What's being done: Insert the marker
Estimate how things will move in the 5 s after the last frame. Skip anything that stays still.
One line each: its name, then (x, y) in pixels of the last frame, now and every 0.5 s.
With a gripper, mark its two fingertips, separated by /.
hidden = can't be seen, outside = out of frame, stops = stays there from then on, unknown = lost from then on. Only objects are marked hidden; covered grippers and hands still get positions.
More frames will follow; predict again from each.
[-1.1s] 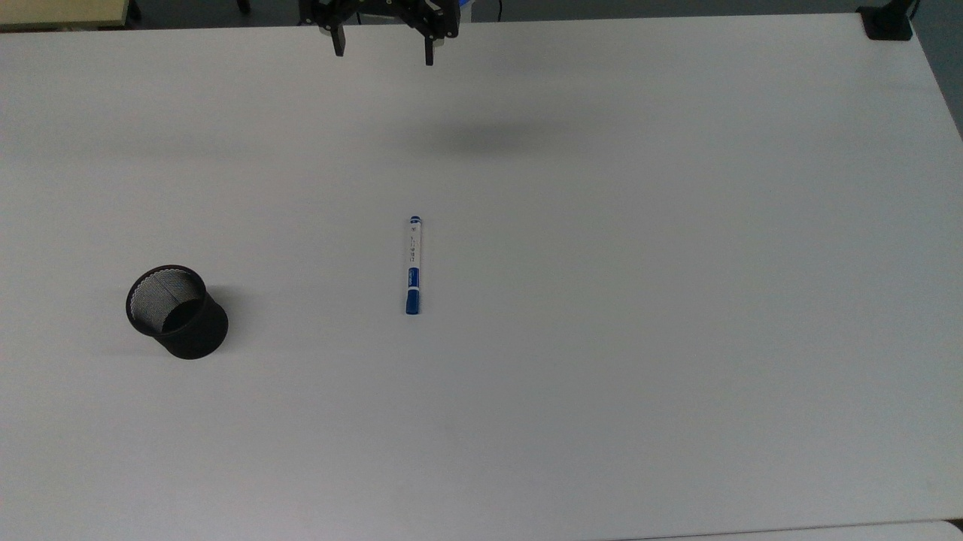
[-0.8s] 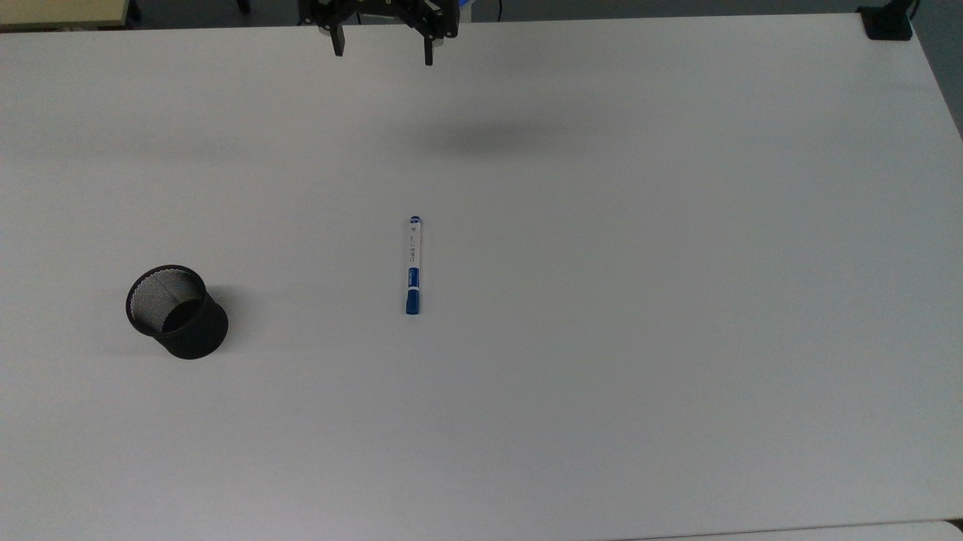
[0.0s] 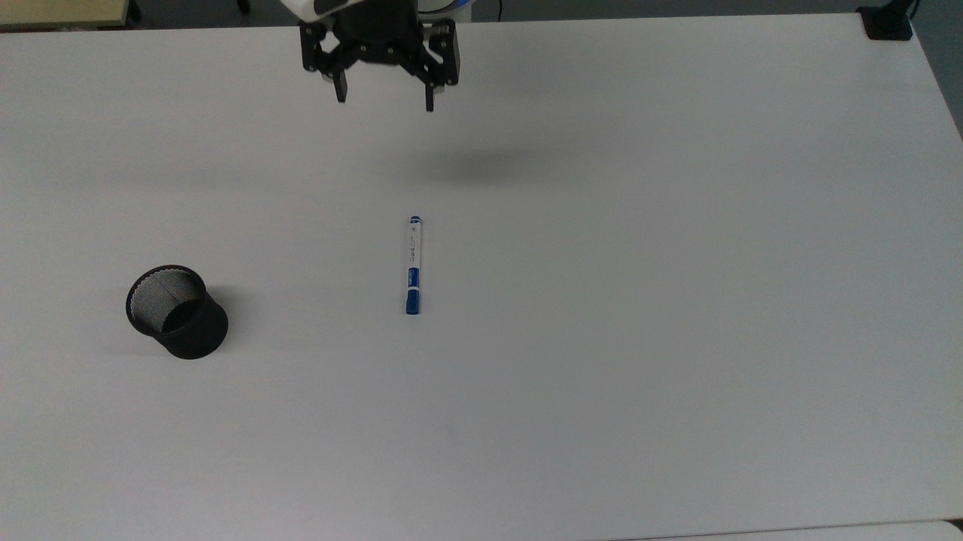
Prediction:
blue and white marker: (414, 266) (414, 266) (414, 266) (414, 266) (416, 268) (411, 276) (336, 286) (223, 294) (150, 300) (139, 309) (162, 314)
gripper: (346, 96)/(426, 103) (360, 198)/(432, 204) (374, 259)/(429, 264) (389, 281)/(432, 285) (413, 293)/(430, 295) (413, 301)/(424, 302) (318, 310)/(331, 313) (177, 310)/(191, 314) (113, 314)/(125, 319) (109, 324)/(121, 329) (105, 323)/(141, 337)

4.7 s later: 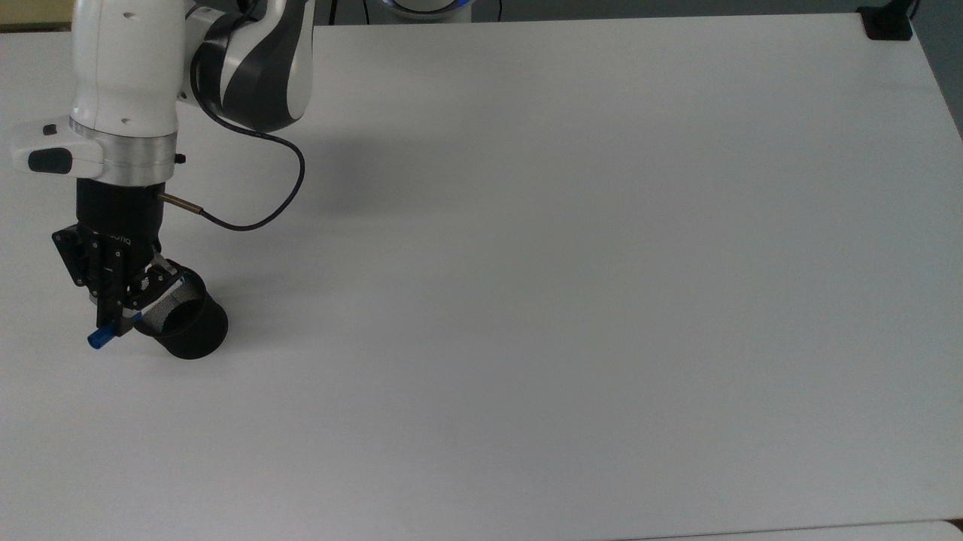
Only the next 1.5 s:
blue and white marker: (138, 311) (175, 316) stops
gripper: (109, 326)/(122, 331) (112, 322)/(164, 341) (224, 317)/(302, 334) (362, 200)/(443, 206)

